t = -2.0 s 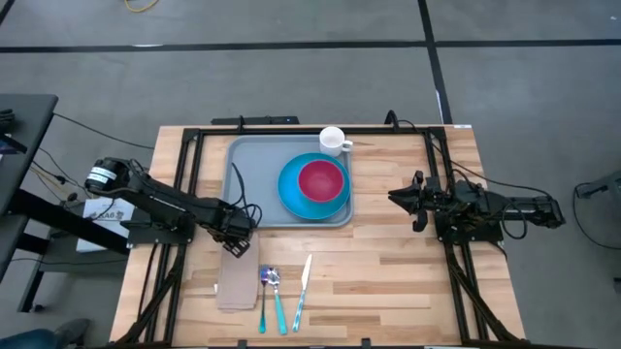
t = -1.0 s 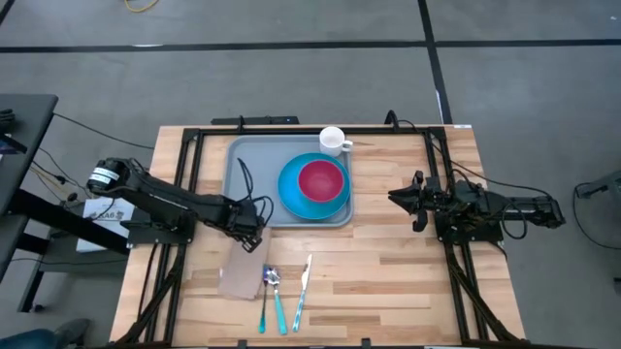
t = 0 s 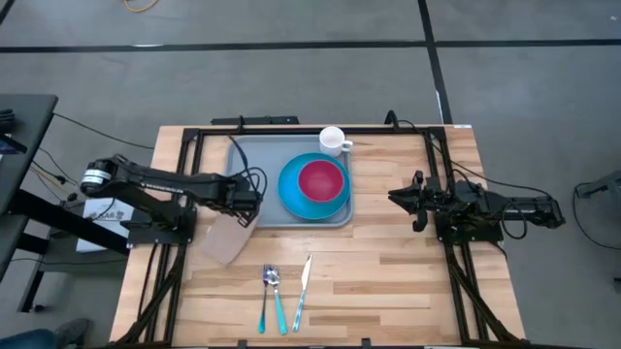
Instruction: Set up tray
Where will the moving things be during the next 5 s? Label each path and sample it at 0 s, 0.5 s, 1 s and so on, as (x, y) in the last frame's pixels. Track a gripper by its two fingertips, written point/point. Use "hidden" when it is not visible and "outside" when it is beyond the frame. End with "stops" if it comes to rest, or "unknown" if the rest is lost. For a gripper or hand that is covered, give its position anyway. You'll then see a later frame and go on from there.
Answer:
pink folded napkin: (233, 233) (238, 223) (244, 202) (251, 178) stops
robot's left gripper: (235, 201)/(235, 201) (240, 192)/(240, 192) (246, 172)/(246, 172) (243, 155)/(244, 155) (237, 156)/(246, 157) (251, 151)/(261, 155) (259, 199)/(269, 204) (245, 255)/(256, 261) (253, 289)/(264, 296) (263, 290)/(276, 292) (259, 288)/(272, 291)

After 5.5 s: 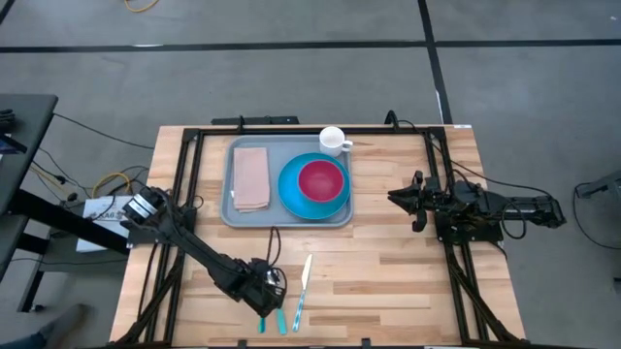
fork with teal handle: (264, 299) (264, 299) (264, 297) (262, 276) (260, 240) (255, 208) (247, 181) (242, 169) (241, 174) stops
robot's left gripper: (260, 296)/(270, 299) (265, 291)/(269, 292) (270, 292)/(270, 292) (266, 287)/(266, 287) (270, 250)/(270, 250) (250, 194)/(250, 194) (248, 161)/(248, 161) (247, 168)/(247, 168) (241, 172)/(241, 172) (240, 168)/(240, 168) (239, 168)/(244, 168)

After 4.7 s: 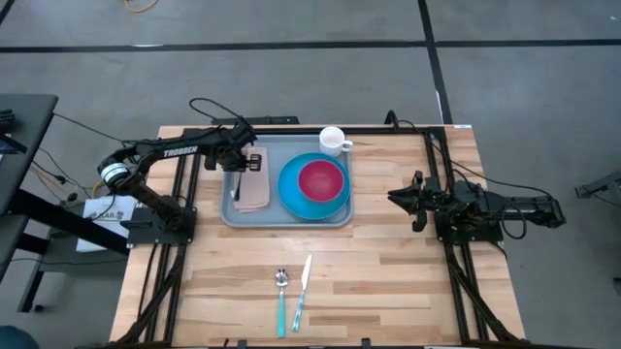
spoon with teal handle: (281, 302) (281, 302) (281, 302) (281, 302) (281, 302) (281, 302) (281, 302) (282, 302) (281, 289) (270, 245) (265, 190)
robot's left gripper: (241, 168)/(242, 168) (247, 169)/(252, 169) (271, 209)/(275, 209) (287, 266)/(291, 266) (292, 286)/(297, 287) (281, 297)/(288, 297) (279, 312)/(286, 312) (281, 316)/(286, 316) (289, 303)/(291, 303) (266, 251)/(268, 251) (263, 197)/(265, 197)

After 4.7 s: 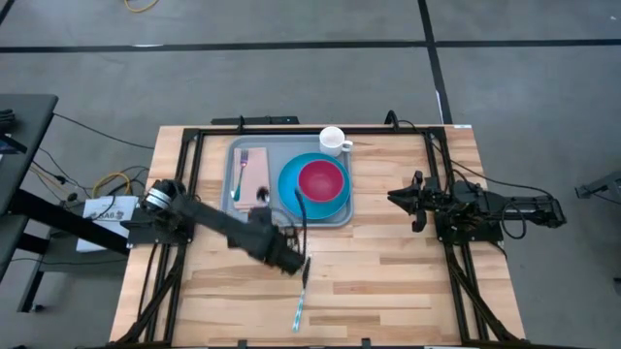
spoon with teal handle: (263, 223) (265, 173) (262, 152) (254, 164) (252, 170) stops
robot's left gripper: (263, 229)/(265, 229) (261, 180)/(264, 180) (265, 164)/(267, 164) (252, 171)/(254, 172) (249, 181)/(251, 181) (249, 187)/(251, 187) (248, 176)/(260, 176) (256, 158)/(268, 159) (278, 210)/(289, 212) (304, 275)/(313, 279) (300, 298)/(310, 300)

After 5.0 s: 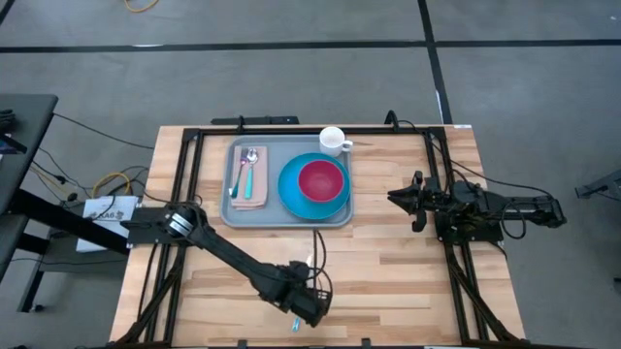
knife with teal handle: (303, 293) (303, 293) (304, 293) (304, 293) (309, 278) (306, 250) (310, 201) (307, 163) (287, 150) (270, 153) (262, 165)
robot's left gripper: (300, 298)/(310, 300) (298, 306)/(308, 308) (298, 311)/(308, 314) (297, 313)/(304, 314) (303, 308)/(304, 308) (296, 264)/(298, 265) (306, 219)/(308, 219) (301, 177)/(302, 178) (284, 168)/(286, 168) (268, 175)/(269, 175) (260, 180)/(261, 180)

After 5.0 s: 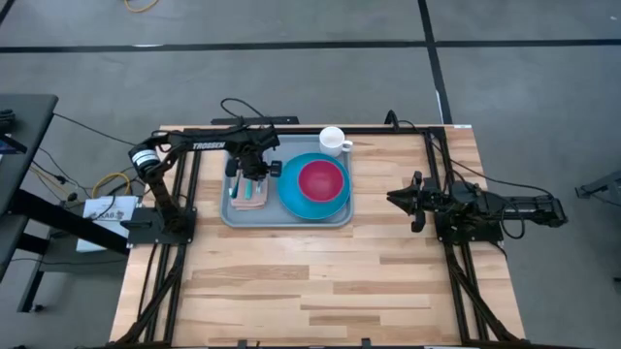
robot's left gripper: (260, 180)/(261, 180) (258, 185)/(262, 185) (255, 173)/(265, 173) (268, 147)/(276, 149) (253, 163)/(251, 175) (217, 186)/(210, 199) (226, 198)/(220, 211) (242, 211)/(239, 224) stops

